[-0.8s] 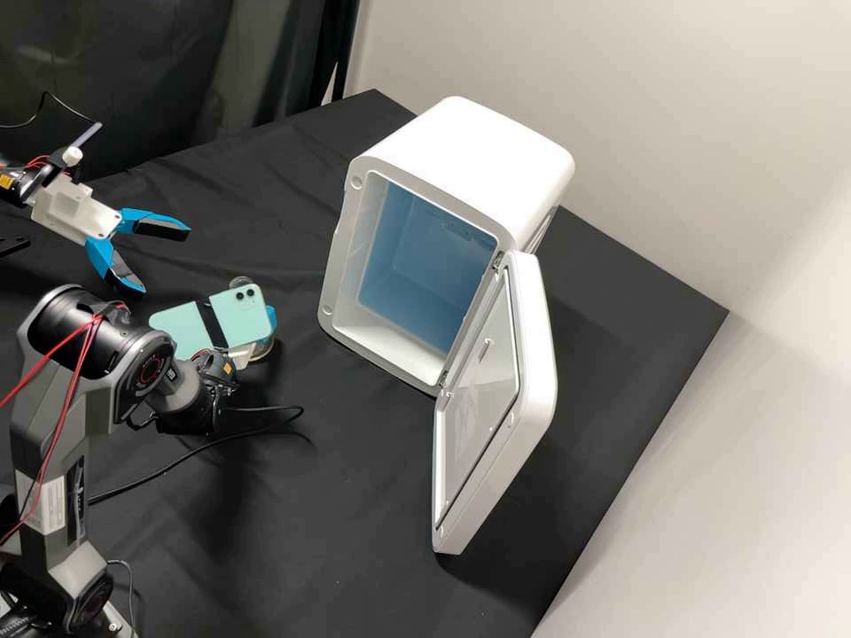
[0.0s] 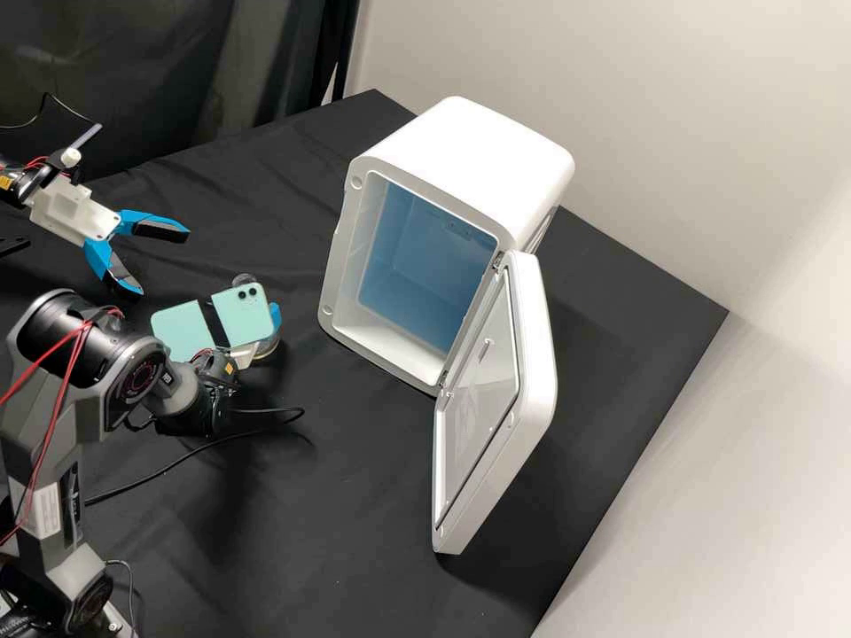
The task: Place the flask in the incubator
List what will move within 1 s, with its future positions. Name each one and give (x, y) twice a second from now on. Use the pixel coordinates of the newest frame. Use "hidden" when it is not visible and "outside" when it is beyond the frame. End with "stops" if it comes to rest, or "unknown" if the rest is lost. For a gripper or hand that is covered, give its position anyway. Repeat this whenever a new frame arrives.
clear glass flask: (255, 320) (267, 317) (281, 311)
robot's right gripper: (262, 334) (274, 329) (291, 324)

